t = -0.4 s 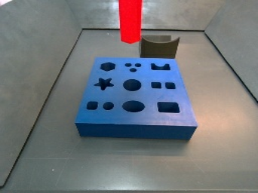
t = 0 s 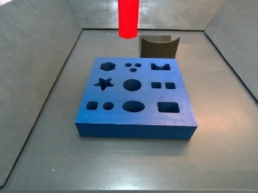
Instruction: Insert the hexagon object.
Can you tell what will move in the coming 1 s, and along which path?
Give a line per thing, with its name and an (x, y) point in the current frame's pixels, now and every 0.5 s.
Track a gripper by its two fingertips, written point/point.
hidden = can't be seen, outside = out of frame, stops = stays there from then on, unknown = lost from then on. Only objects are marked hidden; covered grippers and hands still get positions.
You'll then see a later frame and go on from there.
red hexagonal peg: (129, 1) (112, 25) (106, 36)
robot gripper: outside (98, 4)/(123, 5) (94, 21)/(116, 22)

